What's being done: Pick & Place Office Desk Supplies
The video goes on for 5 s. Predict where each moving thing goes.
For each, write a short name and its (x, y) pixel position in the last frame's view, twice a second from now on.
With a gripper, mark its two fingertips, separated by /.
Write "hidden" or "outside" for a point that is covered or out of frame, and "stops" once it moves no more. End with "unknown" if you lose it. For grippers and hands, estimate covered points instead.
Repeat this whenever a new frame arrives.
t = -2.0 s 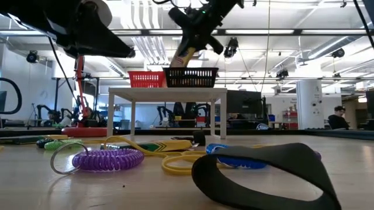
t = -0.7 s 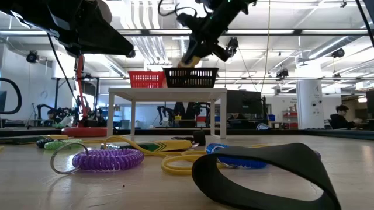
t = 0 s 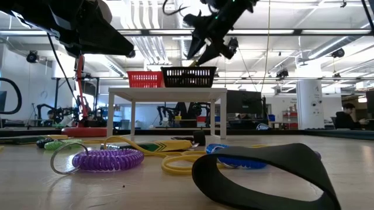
black rubber band: (199, 138) (199, 138) (199, 138) (199, 138) (208, 107) (212, 63) (204, 63) (198, 55) stops
robot's left gripper: (131, 51)/(133, 48) (131, 51)/(133, 47) (131, 54)/(133, 51) (130, 60)/(132, 57) (130, 61)/(132, 57) (130, 62)/(132, 58) (129, 64)/(131, 61) (129, 64)/(131, 61) (129, 64)/(131, 61) (132, 59)/(135, 55) (187, 47)/(189, 31)
robot's right gripper: (189, 58)/(197, 64) (202, 26)/(209, 31) (224, 88)/(231, 92) (191, 138)/(205, 141) (203, 123)/(203, 123) (203, 77)/(203, 77) (202, 89)/(202, 89) (191, 69)/(191, 69) stops

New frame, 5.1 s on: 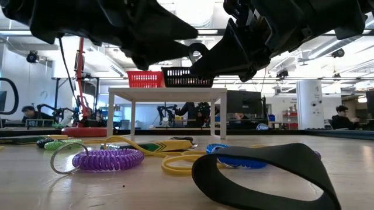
black rubber band: (198, 55) (187, 74) (175, 93) (168, 62) (155, 45) (145, 69) hidden hidden hidden hidden hidden
robot's left gripper: (194, 52)/(198, 35) (204, 52)/(205, 49) (176, 87)/(177, 87) (162, 47)/(162, 46) (153, 40)/(153, 39) (143, 66)/(146, 65) (150, 45)/(154, 39) (112, 21)/(105, 9) (129, 65)/(129, 59) (130, 67)/(130, 61) (130, 68)/(130, 62)
robot's right gripper: (192, 70)/(192, 70) (193, 72)/(193, 72) (225, 100)/(226, 105) (216, 97)/(224, 99) (207, 98)/(216, 100) (204, 94)/(213, 96) (207, 96)/(214, 97) (207, 98)/(214, 101) (168, 129)/(177, 130) (178, 138)/(180, 137) (192, 123)/(193, 123)

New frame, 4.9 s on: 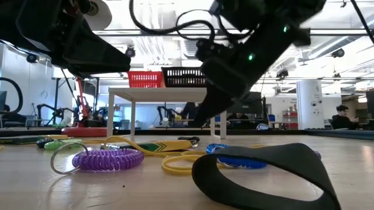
black rubber band: (189, 140) (190, 140) (178, 81) (166, 22) (178, 2) (197, 51) hidden hidden hidden hidden hidden
robot's left gripper: (130, 68)/(129, 61) (131, 69)/(132, 63) (131, 69)/(131, 62) (132, 69)/(132, 62) (132, 69)/(132, 62) (132, 69)/(132, 63) (132, 70)/(133, 63) (132, 70)/(132, 63) (132, 71)/(132, 64) (118, 97)/(109, 89) (95, 147)/(89, 146)
robot's right gripper: (196, 121)/(196, 121) (178, 140)/(185, 139) (191, 122)/(191, 122) (172, 11)/(171, 13) outside (192, 49)/(193, 49) (190, 72)/(194, 74) (200, 36)/(202, 39) (264, 42)/(254, 51) (213, 117)/(218, 126) (193, 127)/(202, 144)

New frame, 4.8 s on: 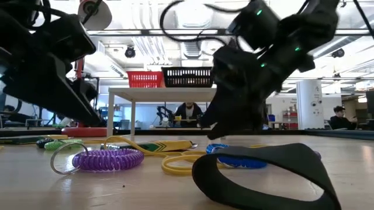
yellow and green Crayola crayon box: (160, 146) (164, 145) (167, 143) (170, 136) (173, 128) (175, 122) (171, 119) (174, 117) (183, 119) (191, 115) (191, 93)
robot's left gripper: (97, 126)/(87, 122) (117, 160)/(117, 160) (130, 150)/(130, 150) (126, 136)/(126, 136) (143, 85)/(139, 83) (163, 125)/(158, 125) (162, 125)/(162, 125) (163, 122)/(162, 122) (166, 109)/(164, 109) (136, 77)/(132, 72) (132, 77)/(129, 70)
robot's right gripper: (202, 124)/(209, 136) (177, 140)/(189, 160) (186, 127)/(191, 136) (197, 128)/(198, 128) (208, 110)/(208, 110) (202, 121)/(202, 121) (215, 94)/(215, 95) (198, 118)/(206, 116) (195, 102)/(195, 102) (207, 76)/(207, 77) (212, 9)/(213, 10)

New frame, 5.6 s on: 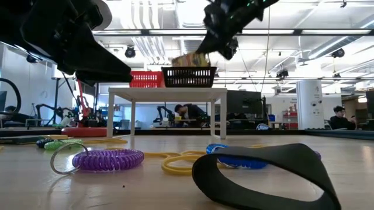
yellow rubber band: (263, 147) (263, 147) (263, 147) (263, 147) (263, 147) (257, 130) (243, 89) (229, 47) hidden hidden hidden
robot's left gripper: (132, 79)/(129, 72) (132, 79)/(130, 72) (132, 79)/(130, 72) (132, 79)/(130, 72) (135, 80)/(133, 74) (135, 81)/(133, 74) (135, 81)/(133, 74) (141, 71)/(141, 67) (164, 76)/(168, 74) (150, 59)/(154, 58) (125, 68)/(128, 67)
robot's right gripper: (198, 51)/(198, 52) (194, 61)/(195, 64) (203, 30)/(206, 35) (268, 75)/(265, 79) (288, 156)/(271, 150) (298, 172)/(289, 170) (307, 94)/(307, 94) (249, 18)/(249, 18) outside (166, 24)/(166, 24) (154, 55)/(155, 55)

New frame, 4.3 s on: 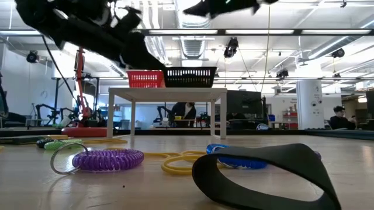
yellow rubber band: (104, 141) (104, 141) (104, 141) (104, 141) (104, 141) (104, 141) (127, 102) (159, 49) (155, 57) hidden hidden
robot's left gripper: (161, 68)/(165, 68) (132, 57)/(135, 56) (120, 72)/(121, 68) (113, 49)/(110, 45) (102, 120)/(101, 120) (115, 141)/(114, 145) (138, 111)/(137, 111) (169, 30)/(169, 30) (150, 68)/(153, 68) (153, 45)/(153, 43) (73, 86)/(76, 86)
robot's right gripper: (184, 10)/(184, 10) (154, 46)/(154, 46) (165, 43)/(165, 45) (196, 60)/(196, 61) (200, 60)/(200, 61) (169, 81)/(170, 82) (198, 68)/(198, 69) (203, 72)/(204, 72) (193, 90)/(194, 90) (189, 67)/(190, 67) (192, 76)/(193, 76)

